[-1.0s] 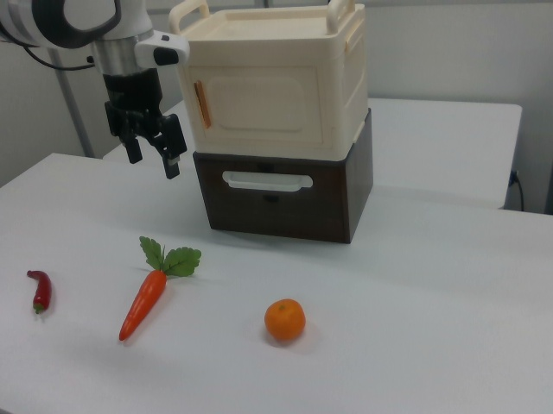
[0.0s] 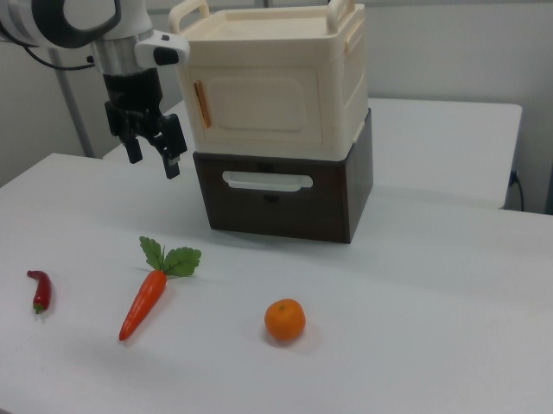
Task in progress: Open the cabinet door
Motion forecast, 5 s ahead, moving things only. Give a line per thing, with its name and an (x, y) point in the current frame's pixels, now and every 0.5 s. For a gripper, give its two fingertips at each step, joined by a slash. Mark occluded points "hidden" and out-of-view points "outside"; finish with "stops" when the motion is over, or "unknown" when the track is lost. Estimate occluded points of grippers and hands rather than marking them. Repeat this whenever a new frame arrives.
gripper: (172, 175)/(139, 162) (175, 174)/(142, 161) (178, 173)/(145, 158) (177, 171)/(142, 156) (186, 159)/(150, 143) (216, 126)/(180, 113) (216, 114)/(184, 107) (213, 104)/(192, 101) (205, 102)/(200, 101) (204, 103)/(198, 103) (193, 119)/(187, 118)

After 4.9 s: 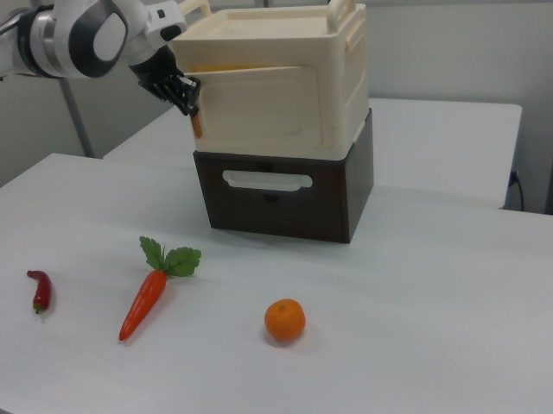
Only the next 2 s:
cream cabinet door with orange handle: (254, 110) (256, 119) (261, 128) (272, 133) (282, 136)
gripper: (195, 113)/(190, 112) (201, 142)/(184, 138) (202, 173)/(167, 162) (189, 180)/(154, 168) (187, 182)/(152, 170)

